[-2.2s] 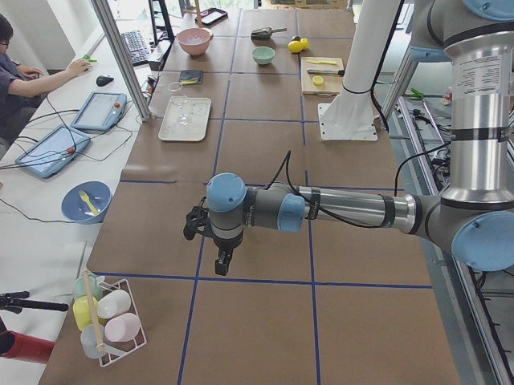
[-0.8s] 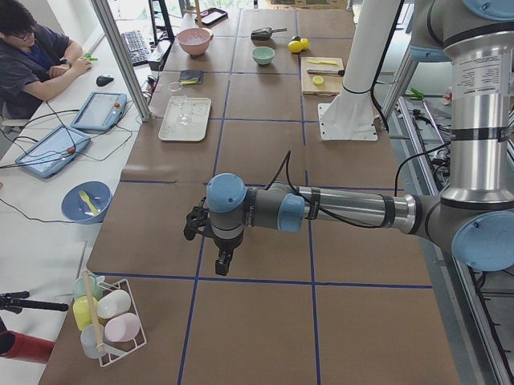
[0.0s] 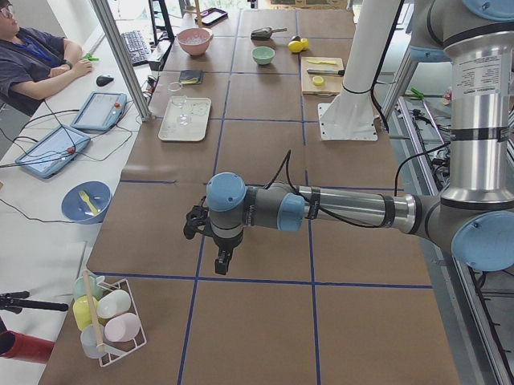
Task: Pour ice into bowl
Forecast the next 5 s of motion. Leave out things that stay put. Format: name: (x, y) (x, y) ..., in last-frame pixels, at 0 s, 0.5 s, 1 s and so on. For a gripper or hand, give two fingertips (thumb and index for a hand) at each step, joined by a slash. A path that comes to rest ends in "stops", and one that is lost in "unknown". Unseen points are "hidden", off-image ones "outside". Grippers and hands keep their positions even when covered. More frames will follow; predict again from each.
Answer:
green bowl: (263, 55) (263, 55) (263, 55) (263, 55) (264, 55) (264, 55) (263, 58) (258, 67) (253, 76) (249, 87) (248, 105)
robot's right gripper: (253, 10)/(249, 4) (255, 24)/(253, 17) (257, 40)/(256, 33) (258, 51)/(257, 46) (261, 52)/(260, 48) (262, 52)/(262, 50) (262, 50)/(262, 50) (260, 49)/(260, 49) (254, 62)/(254, 62) (246, 88)/(246, 88) (247, 107)/(247, 106)

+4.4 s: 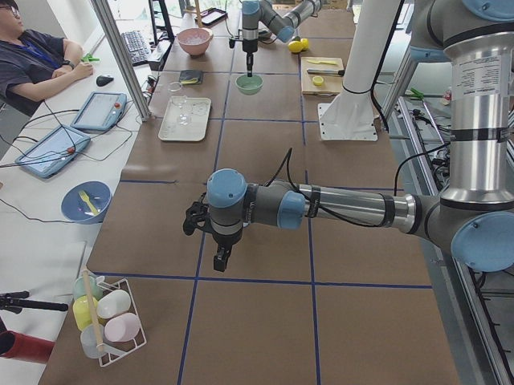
green bowl: (249, 83) (248, 101) (247, 118) stops
robot's left gripper: (223, 266)/(232, 239) (223, 266)/(232, 239) (223, 266)/(232, 239) (223, 266)/(232, 239) (223, 268)/(233, 240) (224, 269)/(233, 242) (215, 260)/(226, 234) (187, 231)/(205, 209) (192, 212)/(208, 191) (206, 203)/(217, 183) (216, 205)/(223, 184)
robot's right gripper: (248, 81)/(248, 81) (246, 105)/(246, 104) (248, 110)/(249, 110) (249, 111)/(249, 110) (245, 110)/(246, 105) (228, 84)/(231, 76) (227, 42)/(227, 34) (238, 19)/(237, 11) (250, 12)/(250, 5) stops

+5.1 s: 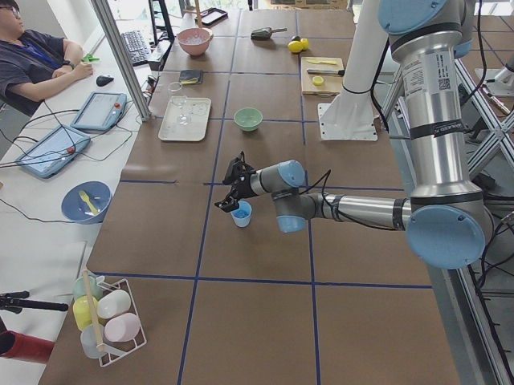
light blue cup: (241, 213) (241, 213) (241, 213) (241, 213) (241, 213) (241, 213) (241, 213) (240, 213) (240, 211) (241, 199) (240, 176)
hand on the left: (59, 71)/(52, 77) (59, 71)/(52, 77) (57, 68)/(50, 74) (33, 34)/(27, 31) (26, 17)/(20, 11) (34, 18)/(28, 14) (34, 12)/(29, 6) (37, 10)/(32, 3) (37, 8)/(33, 2) stops
robot's left gripper: (218, 206)/(225, 185) (226, 209)/(231, 189) (233, 216)/(236, 196) (238, 219)/(240, 199) (239, 222)/(241, 203) (239, 227)/(241, 208) (239, 229)/(241, 209) (238, 228)/(240, 209) (237, 224)/(239, 210) (237, 212)/(240, 199) (235, 188)/(240, 178)

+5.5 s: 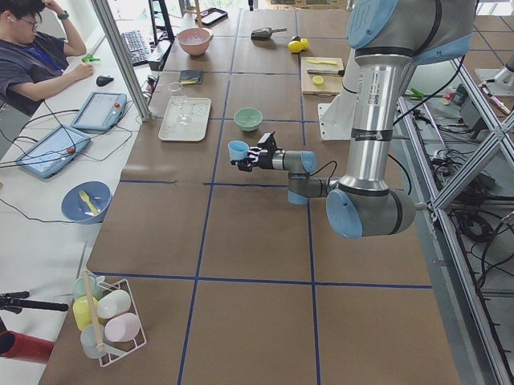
light blue cup: (238, 151) (234, 129) (233, 118) (234, 114) (236, 115) (239, 116) (241, 116) (243, 115) (237, 109) (232, 103) (228, 111)
hand on the left: (43, 6)/(39, 1) (42, 9)/(37, 5) (40, 16)/(34, 15) (37, 21)/(32, 24) (35, 20)/(30, 19) (34, 18)/(29, 15) (36, 17)/(31, 15) stops
robot's left gripper: (230, 156)/(237, 149) (225, 131)/(231, 128) (224, 120)/(231, 122) (227, 114)/(233, 123) (228, 111)/(232, 122) (231, 111)/(235, 124) (236, 111)/(239, 124) (237, 109)/(239, 123) (236, 107)/(239, 121) (227, 102)/(231, 113) (217, 102)/(225, 107)

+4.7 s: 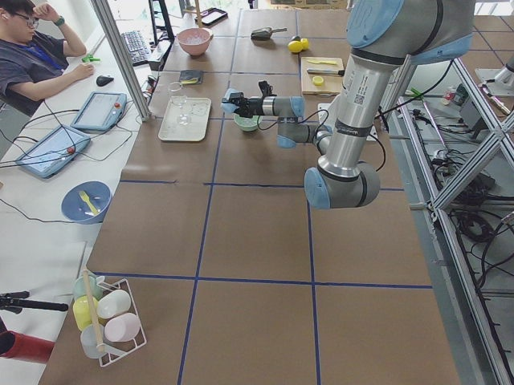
light blue cup: (230, 101) (227, 116) (223, 132) (222, 150) (225, 170) (229, 188) (233, 206) (237, 212) (241, 213) stops
robot's left gripper: (223, 102)/(229, 111) (215, 106)/(224, 108) (214, 133)/(223, 128) (219, 168)/(226, 158) (217, 205)/(221, 192) (219, 223)/(223, 209) (229, 223)/(233, 210) (234, 226)/(237, 212) (237, 225)/(240, 212) (239, 227)/(244, 209) (236, 223)/(241, 204)

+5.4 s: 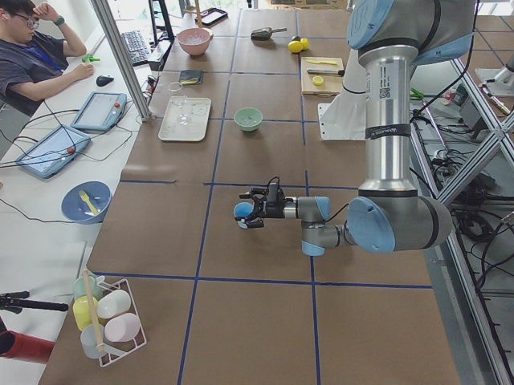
hand on the left: (39, 17)/(33, 14) (39, 17)/(33, 14) (39, 17)/(33, 14) (39, 17)/(33, 14) (38, 18)/(32, 15) (36, 19)/(30, 16) (32, 17)/(25, 13) (28, 14)/(20, 9) (25, 13)/(16, 7) stops
robot's left gripper: (235, 218)/(239, 198) (233, 205)/(240, 187) (213, 199)/(226, 185) (187, 201)/(205, 191) (171, 223)/(192, 208) (195, 266)/(208, 240) (230, 288)/(236, 258) stops
robot's right gripper: (251, 10)/(252, 2) (251, 10)/(252, 2) (251, 10)/(252, 2) (251, 10)/(252, 2) (251, 9)/(252, 2) (249, 9)/(250, 1) (245, 11)/(244, 3) (244, 26)/(241, 19) (249, 59)/(248, 50) (250, 90)/(251, 80) (248, 110)/(250, 101)

